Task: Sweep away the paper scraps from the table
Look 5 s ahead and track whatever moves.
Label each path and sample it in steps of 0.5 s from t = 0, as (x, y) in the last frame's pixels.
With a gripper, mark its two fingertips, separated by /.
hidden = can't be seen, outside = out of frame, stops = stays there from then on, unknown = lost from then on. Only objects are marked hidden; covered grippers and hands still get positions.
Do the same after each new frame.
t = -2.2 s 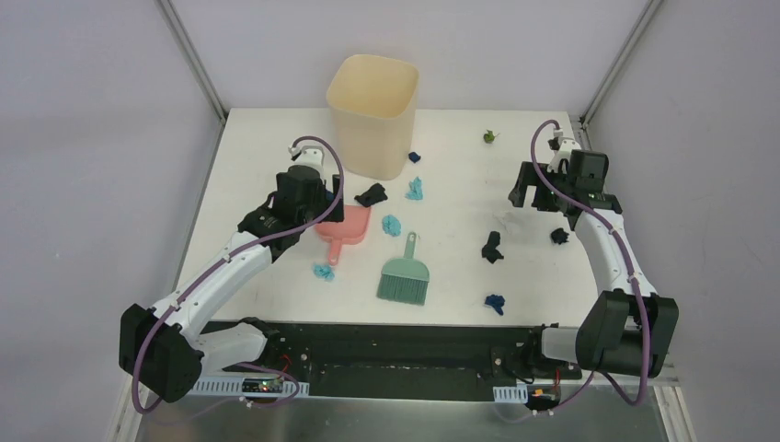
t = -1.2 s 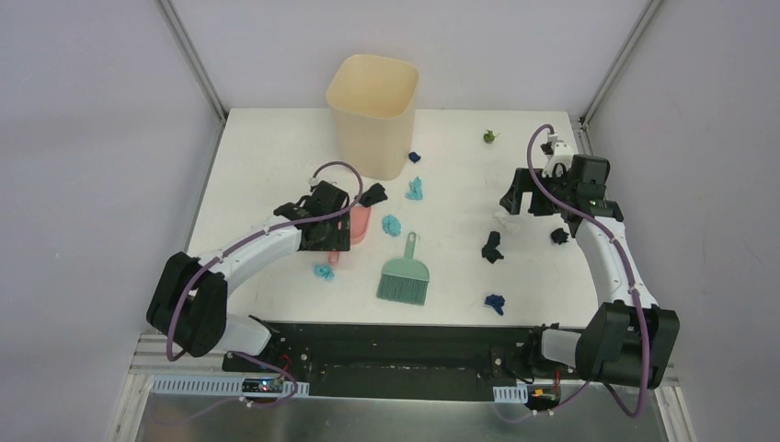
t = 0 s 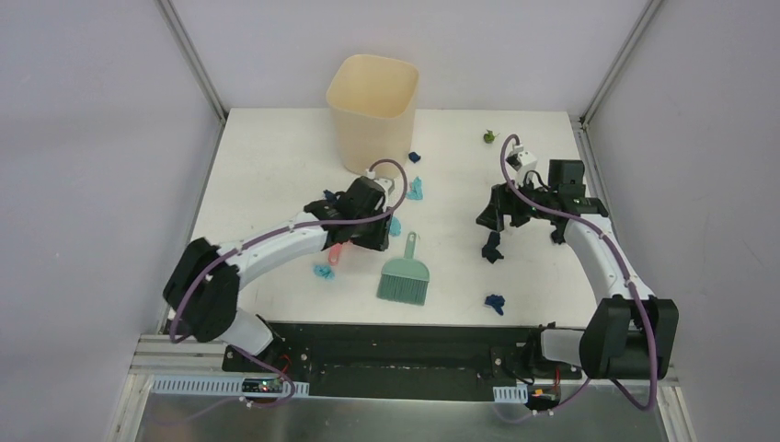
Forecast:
green hand brush: (405, 276) (409, 280) (416, 285) (419, 282) (419, 282) (416, 283) (414, 285) (418, 286) (418, 278) stops
robot's left gripper: (377, 242)/(388, 245) (392, 262)/(395, 264) (401, 267)/(402, 268) (410, 260)/(411, 261) (411, 246)/(424, 253) (416, 258)/(424, 261) (423, 261)/(429, 265) (442, 261)/(446, 267) (437, 253)/(441, 259) stops
robot's right gripper: (477, 220)/(497, 210) (475, 221)/(494, 211) (469, 225)/(485, 220) (449, 234)/(462, 234) (455, 230)/(468, 231) (473, 213)/(487, 216) (470, 214)/(484, 217) (453, 232)/(463, 235) (446, 240)/(453, 242) (444, 244)/(448, 245) (444, 244)/(447, 245)

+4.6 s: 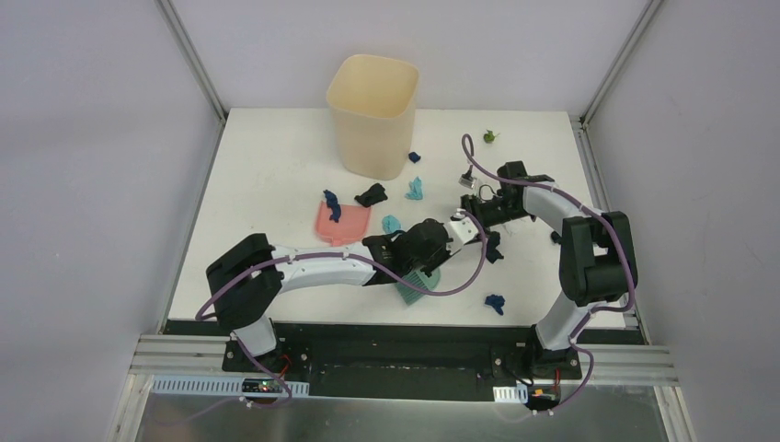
pink dustpan: (342, 227) (342, 227) (342, 227) (342, 227) (342, 227) (342, 227) (347, 190) (360, 208) (374, 241) (376, 247) (377, 250)
green hand brush: (420, 276) (420, 275) (424, 268) (428, 261) (428, 261) (428, 261) (429, 261) (454, 217) (481, 167) (447, 173) (413, 193)
light blue paper scrap: (414, 189) (414, 189) (414, 189) (414, 189) (414, 189) (414, 189) (414, 189) (414, 189) (414, 189) (414, 191) (403, 211)
long dark blue paper scrap: (331, 205) (331, 205) (331, 205) (331, 205) hidden (331, 205) hidden hidden (345, 184) stops
robot's left gripper: (439, 249)/(443, 254) (440, 247)/(444, 253) (427, 239)/(442, 258) (339, 214)/(369, 222) (312, 248)/(337, 251) (328, 253)/(348, 256) (331, 228)/(340, 230) (335, 234)/(342, 238) (338, 254)/(345, 260) (341, 264)/(347, 269) (340, 263)/(346, 269)
robot's right gripper: (444, 244)/(448, 245) (445, 244)/(447, 245) (446, 244)/(447, 244) (455, 237)/(455, 237) (455, 237)/(455, 237) (455, 237)/(455, 237) (455, 237)/(456, 237) (468, 218)/(469, 217) (489, 153)/(491, 152) (452, 156)/(453, 155) (412, 178)/(413, 177)

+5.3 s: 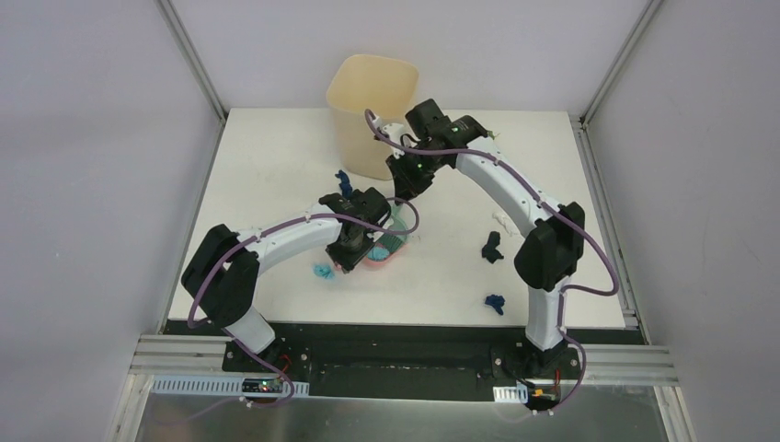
green hand brush: (396, 225) (442, 164) (433, 159) (421, 173) (408, 208) (422, 196) (491, 142) (495, 127) (465, 156) (417, 210) (418, 215)
small dark blue paper scrap: hidden (414, 156) (414, 156) hidden hidden (389, 236) (391, 236) (394, 237) (394, 238) (394, 248) (399, 248)
green paper scrap: (490, 137) hidden (490, 137) (490, 137) (490, 137) hidden hidden (488, 139) (458, 166) (399, 233) (387, 244)
robot's right gripper: (398, 202)/(399, 201) (444, 155)/(445, 154) (435, 141)/(436, 140) (423, 160)/(423, 159) (408, 199)/(408, 198) (426, 190)/(427, 189) (501, 130)/(502, 129) (499, 119)/(500, 117) (463, 150)/(464, 149) (420, 196)/(421, 195) (425, 199)/(426, 199)

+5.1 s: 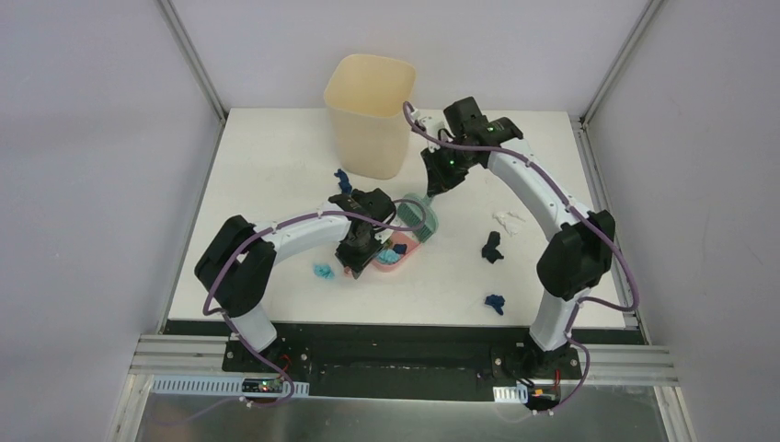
pink dustpan: (389, 253) (391, 227) (391, 193) (381, 137) (357, 91) (344, 53) (342, 49) (353, 59) (356, 54) (359, 49) (362, 45)
green hand brush: (419, 215) (444, 215) (459, 221) (440, 223) (439, 222) (441, 223) (442, 224) (443, 225) (445, 223) stops
light blue paper scrap: (388, 256) (388, 238) (388, 211) (381, 156) (364, 108) (341, 66) (319, 46) hidden hidden hidden hidden
light blue paper scrap: (391, 255) (392, 237) (392, 210) (385, 153) (366, 105) hidden hidden hidden hidden hidden hidden
small dark blue paper scrap: (400, 248) (399, 226) (398, 197) (391, 146) (371, 97) hidden hidden hidden hidden hidden hidden
robot's left gripper: (352, 270)/(357, 275) (354, 265)/(360, 271) (352, 225)/(359, 231) (342, 173)/(351, 178) (325, 133)/(334, 137) (322, 108)/(331, 112) (308, 81)/(315, 87) (318, 74)/(319, 82) (320, 66)/(321, 73) (312, 53)/(313, 61) (315, 53)/(315, 59)
robot's right gripper: (430, 193)/(431, 193) (472, 172)/(473, 171) (485, 204)/(486, 204) (471, 212)/(472, 212) (473, 211)/(473, 211) (474, 210)/(474, 210) (472, 213)/(473, 213) (474, 214)/(474, 214) (475, 214)/(476, 214) stops

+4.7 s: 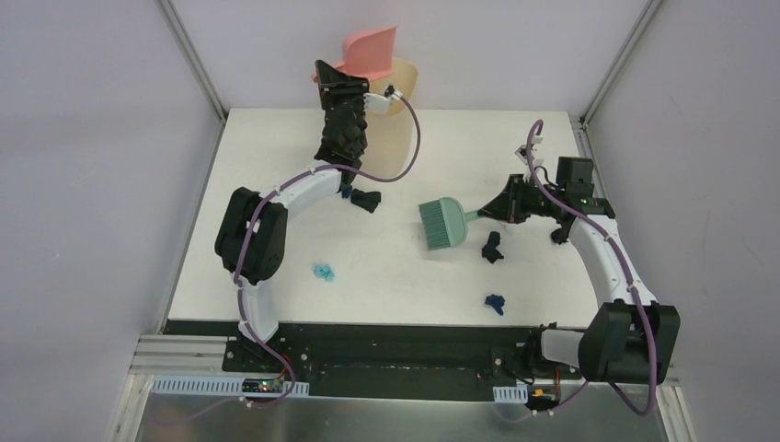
beige waste bin: (373, 115) (373, 115) (372, 114) (372, 114) (372, 114) (372, 114) (389, 112) (411, 115) (376, 107) (367, 105) (367, 105)
pink dustpan: (367, 56) (357, 34) (373, 151) (323, 154) (274, 155) stops
green hand brush: (448, 222) (450, 221) (456, 219) (411, 204) (366, 190) (354, 181) (371, 188) (387, 199) (369, 193) (347, 183) (354, 200)
long dark blue paper scrap: (344, 183) (344, 183) hidden hidden (344, 183) (344, 183) (353, 187) (364, 195) (344, 201) (337, 206) (339, 213)
black paper scrap: (366, 199) (366, 199) (366, 199) hidden hidden (366, 199) (383, 203) (398, 206) stops
robot's left gripper: (318, 61)/(318, 67) (313, 63)/(317, 70) (339, 187)/(347, 192) (306, 212)/(314, 215) (278, 204)/(287, 203) stops
robot's right gripper: (480, 211)/(480, 211) (481, 211)/(482, 211) (485, 209)/(486, 209) (430, 205)/(431, 204) (380, 174)/(381, 174) (365, 167)/(366, 167) (374, 167)/(375, 167) (400, 185)/(401, 185) (383, 173)/(385, 173) (369, 169)/(371, 169) (362, 184)/(363, 184)

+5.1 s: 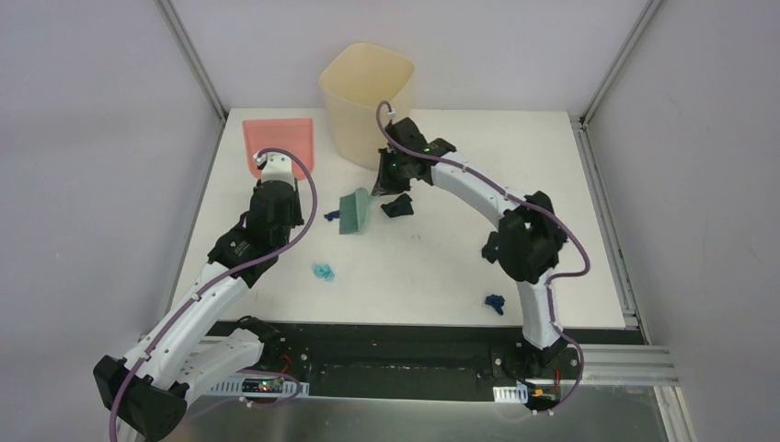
pink dustpan: (279, 151) (281, 151) (284, 151) (294, 155) (323, 163) (383, 217) (394, 251) stops
green hand brush: (360, 208) (416, 211) (339, 263) (349, 265) (407, 228) (455, 181) (490, 148) (462, 164) (423, 194) (419, 212) (469, 187)
light blue paper scrap: (323, 271) (323, 271) hidden hidden hidden (418, 216) (418, 216) (415, 221) (408, 230) hidden (385, 258)
long dark blue paper scrap: (340, 215) (398, 220) (387, 232) (396, 226) (425, 205) (434, 203) (436, 202) (431, 208) (412, 229) (392, 251) (393, 251)
black paper scrap: (397, 206) (432, 195) hidden hidden (436, 187) (440, 183) (441, 182) (436, 188) (415, 217) (392, 256) (394, 253)
robot's left gripper: (281, 199)/(291, 198) (283, 199)/(293, 198) (284, 199)/(294, 199) (289, 200)/(298, 200) (309, 206)/(318, 208) (352, 242)/(358, 247) (355, 271)/(361, 276) stops
robot's right gripper: (377, 192)/(378, 193) (438, 197)/(439, 197) (363, 234)/(364, 234) (359, 242)/(360, 242) (427, 212)/(428, 212) (487, 172)/(488, 172) (509, 136)/(510, 136) (455, 149)/(456, 149) (412, 187)/(413, 186) (433, 186)/(434, 186) (464, 172)/(465, 171)

